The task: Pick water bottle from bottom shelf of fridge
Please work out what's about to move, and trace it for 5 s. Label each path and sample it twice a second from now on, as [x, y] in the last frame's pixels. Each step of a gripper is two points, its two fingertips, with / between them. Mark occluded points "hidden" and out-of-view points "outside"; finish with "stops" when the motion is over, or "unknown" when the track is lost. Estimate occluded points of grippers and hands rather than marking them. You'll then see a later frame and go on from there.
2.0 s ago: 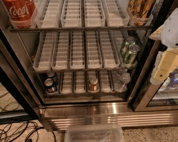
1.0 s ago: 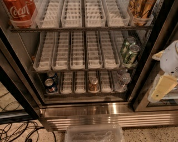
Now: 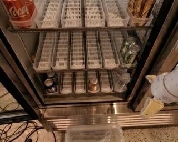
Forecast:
robot gripper: [141, 116]/[146, 77] [134, 120]/[144, 85] [126, 124]/[142, 93] [121, 124]/[140, 97] [118, 119]/[139, 95] [116, 114]/[139, 92] [112, 108]/[138, 90] [107, 105]/[134, 89] [106, 104]/[133, 89] [109, 99]/[131, 88] [111, 95]/[130, 87]

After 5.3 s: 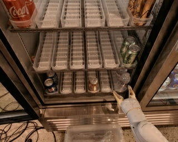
robot gripper: [113, 91]/[129, 86] [114, 90]/[129, 85] [113, 89]/[128, 85] [113, 87]/[129, 83] [113, 84]/[129, 81] [113, 82]/[129, 80] [114, 81]/[129, 78] [115, 80]/[128, 78] stops

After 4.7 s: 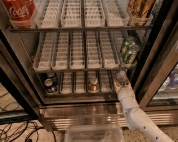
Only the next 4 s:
clear water bottle: [121, 80] [122, 79] [123, 80] [124, 81] [122, 84] [121, 85] [118, 87] [111, 94] [109, 96]
clear water bottle: [120, 77] [121, 77] [121, 78] [122, 79] stops
robot gripper: [115, 80]/[127, 78] [116, 80]/[128, 77] [117, 80]/[131, 77] [117, 81]/[132, 78] [115, 85]/[129, 80] [113, 86]/[127, 81] [111, 88]/[124, 83] [105, 95]/[118, 89] [102, 97]/[115, 91]

